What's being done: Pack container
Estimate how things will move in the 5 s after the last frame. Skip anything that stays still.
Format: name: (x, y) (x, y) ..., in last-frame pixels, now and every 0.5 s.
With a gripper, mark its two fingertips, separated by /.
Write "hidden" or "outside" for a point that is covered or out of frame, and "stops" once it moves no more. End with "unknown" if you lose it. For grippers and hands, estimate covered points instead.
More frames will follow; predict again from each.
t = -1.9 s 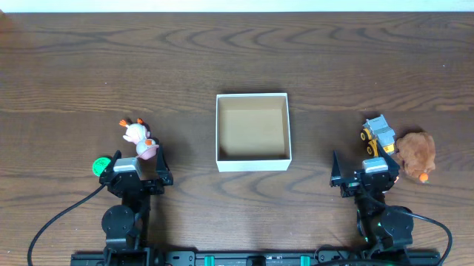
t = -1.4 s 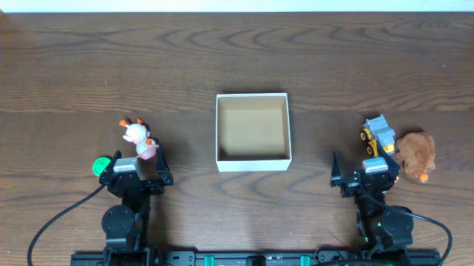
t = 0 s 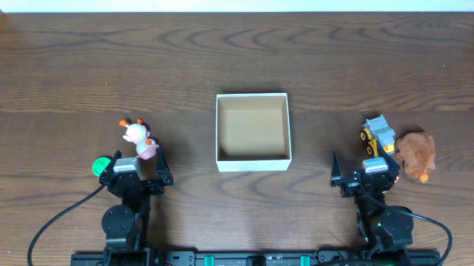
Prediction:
robot's left gripper: (120, 152)/(159, 148) (120, 152)/(159, 148) (120, 152)/(159, 148) (120, 152)/(159, 148) (120, 152)/(159, 148) (120, 152)/(159, 148) (120, 153)/(159, 148) (113, 145)/(153, 139) (113, 155)/(154, 146) (114, 160)/(155, 151) (114, 160)/(155, 151)
robot's right gripper: (334, 152)/(375, 145) (334, 152)/(375, 145) (334, 152)/(375, 145) (334, 152)/(375, 145) (334, 152)/(375, 145) (334, 152)/(375, 145) (332, 153)/(372, 147) (336, 134)/(377, 129) (368, 124)/(411, 130) (386, 122)/(430, 118) (369, 131)/(404, 124)

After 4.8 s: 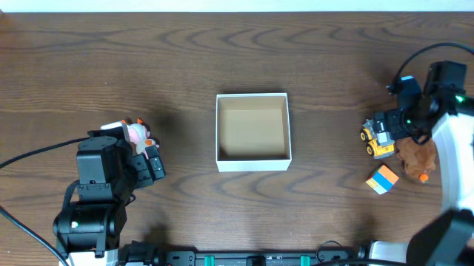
yellow and grey toy truck: (378, 137) (378, 137) (378, 137) (378, 137) (378, 137) (377, 137) (377, 137) (363, 131) (327, 115) (291, 99) (274, 115)
robot's right gripper: (374, 129)/(411, 122) (364, 136)/(398, 129) (364, 138)/(394, 132) (365, 138)/(395, 133) (366, 139)/(392, 135) (369, 138)/(390, 135) (371, 137)/(388, 135) (372, 134)/(388, 134) (362, 116)/(379, 116) (291, 93)/(309, 91) (261, 117)/(278, 118)

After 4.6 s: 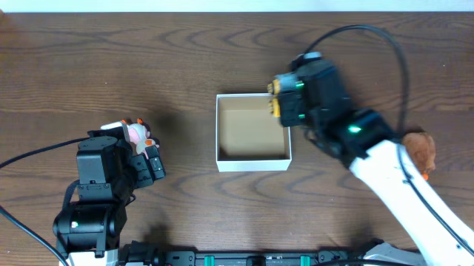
yellow and grey toy truck: (284, 96) (272, 119) (267, 129) stops
robot's right gripper: (276, 98)/(294, 96) (261, 119)/(277, 120) (261, 128)/(276, 128) (261, 128)/(276, 128) (259, 127)/(278, 128) (253, 111)/(282, 110) (375, 94)/(411, 123) (395, 143)/(420, 175) (374, 161)/(398, 189) (373, 169)/(392, 190) (376, 174)/(388, 187)

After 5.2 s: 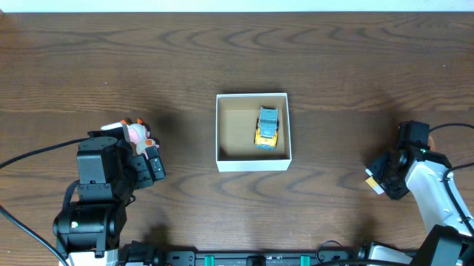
multicoloured cube: (381, 180) (350, 143) (319, 106) (258, 108) hidden hidden hidden hidden hidden hidden hidden
robot's right gripper: (376, 174)/(388, 187) (373, 170)/(385, 183) (325, 103)/(342, 110) (241, 110)/(258, 108) (236, 120)/(251, 118) (236, 122)/(252, 120) (231, 118)/(251, 115) (232, 118)/(233, 118) (233, 122)/(234, 122) (232, 119)/(235, 118) (236, 115)/(240, 114)

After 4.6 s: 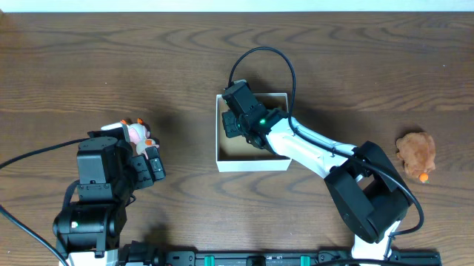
brown plush animal: (416, 156) (416, 156) (416, 156) hidden (416, 156) (415, 156) (406, 144) (358, 101) (253, 92) (238, 117) (236, 125)
robot's right gripper: (231, 117)/(234, 116) (236, 114)/(241, 113) (240, 109)/(253, 106) (377, 80)/(420, 95) (418, 131)/(459, 145) (403, 145)/(435, 156) (412, 148)/(414, 149) (359, 91)/(361, 91) (256, 101)/(258, 101) (237, 123)/(239, 124) (237, 124)/(239, 125)

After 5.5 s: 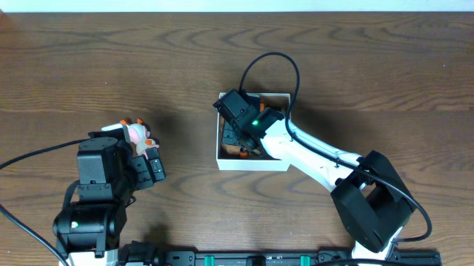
pink and white toy duck: (140, 139) (140, 139) (140, 139) (140, 139) (140, 139) (140, 139) (141, 139) (142, 139) (186, 112) (223, 114) (246, 125)
robot's left gripper: (115, 162)/(155, 153) (115, 163)/(155, 153) (115, 163)/(155, 153) (115, 163)/(155, 153) (114, 136)/(149, 118) (131, 152)/(161, 135) (143, 153)/(155, 146) (149, 151)/(149, 150) (185, 120)/(186, 120) (239, 148)/(239, 149) (245, 151)/(252, 156)
robot's right gripper: (231, 133)/(241, 134) (227, 128)/(248, 130) (252, 102)/(278, 106) (320, 83)/(354, 97) (380, 115)/(418, 134) stops

